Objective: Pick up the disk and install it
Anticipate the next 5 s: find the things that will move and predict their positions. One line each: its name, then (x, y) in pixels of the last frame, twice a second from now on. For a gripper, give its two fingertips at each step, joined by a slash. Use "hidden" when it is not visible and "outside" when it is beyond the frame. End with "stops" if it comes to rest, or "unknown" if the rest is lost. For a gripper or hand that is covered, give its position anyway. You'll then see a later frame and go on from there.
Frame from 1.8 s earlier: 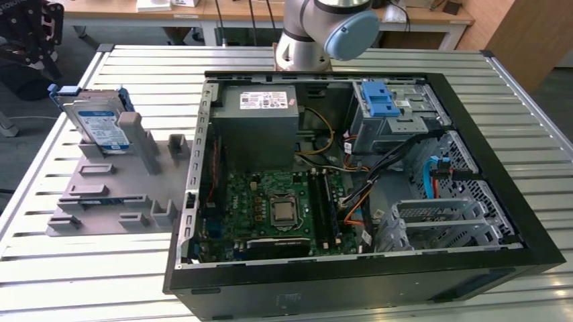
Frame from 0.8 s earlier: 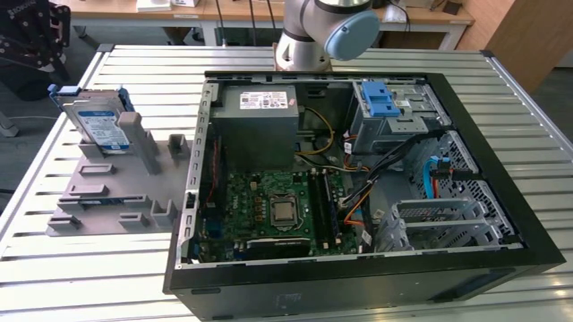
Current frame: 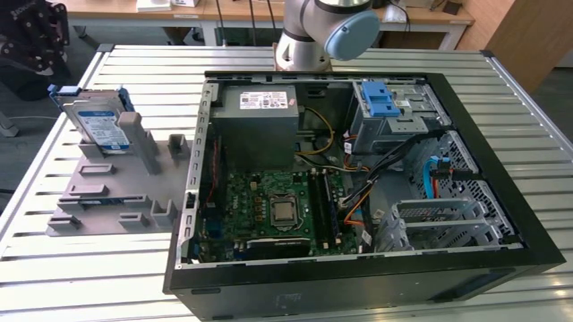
gripper: (66, 83)/(63, 87) (70, 82)/(61, 94) (73, 82)/(59, 102) (74, 86)/(62, 106) (76, 90)/(65, 110) (78, 94)/(68, 114) (79, 95)/(68, 115) (80, 97)/(70, 116) (81, 99)/(72, 115) stops

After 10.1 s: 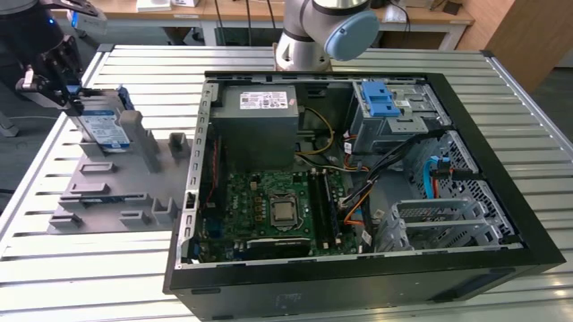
gripper: (83, 105)/(76, 118) (83, 105)/(77, 118) (83, 106)/(77, 117) (83, 106)/(77, 117) (83, 106)/(77, 117) (82, 105)/(77, 116) (80, 102)/(74, 112) (79, 101)/(74, 112) (79, 101)/(74, 112) (79, 100)/(73, 111) (77, 97)/(71, 108)

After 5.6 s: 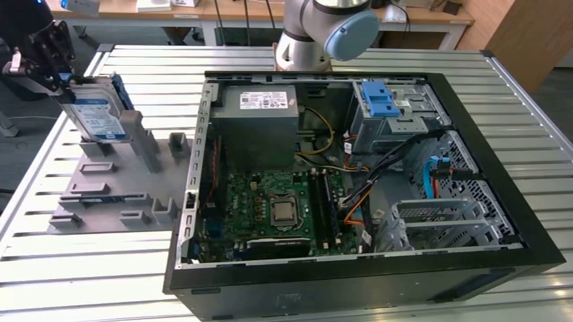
hard disk in blue caddy: (93, 108) (93, 107) (92, 107) (92, 106) (91, 105) (90, 104) (89, 102) (88, 101) stops
gripper: (75, 94)/(69, 105) (75, 94)/(69, 105) (74, 93)/(68, 104) (74, 92)/(68, 103) (73, 91)/(67, 102) (72, 89)/(66, 100) (71, 88)/(65, 99) (70, 86)/(64, 97) stops

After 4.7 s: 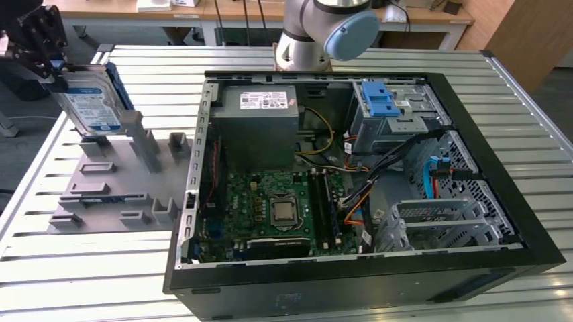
hard disk in blue caddy: (87, 98) (86, 97) (86, 96) (86, 96) (85, 94) (84, 93) (83, 91) (83, 91) (82, 89) stops
gripper: (68, 84)/(62, 95) (67, 82)/(61, 93) (67, 81)/(60, 92) (67, 81)/(60, 92) (66, 80)/(59, 91) (64, 78)/(58, 88) (63, 76)/(57, 87) (63, 75)/(56, 86) (62, 74)/(55, 85) (61, 72)/(54, 83) (60, 70)/(53, 81)

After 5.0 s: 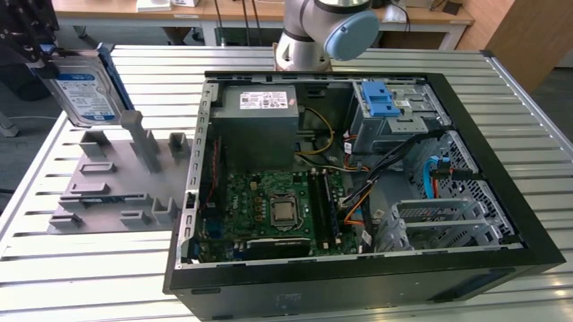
hard disk in blue caddy: (81, 86) (79, 83) (78, 81) (77, 79) (76, 77) (75, 75) (75, 74) (74, 72) (73, 70) stops
gripper: (60, 70)/(53, 81) (58, 67)/(51, 78) (56, 64)/(49, 75) (54, 62)/(47, 73) (53, 60)/(46, 71) (52, 58)/(44, 69) (51, 57)/(43, 67) (50, 56)/(43, 67) (49, 54)/(42, 65) (48, 52)/(40, 63) (46, 49)/(39, 60)

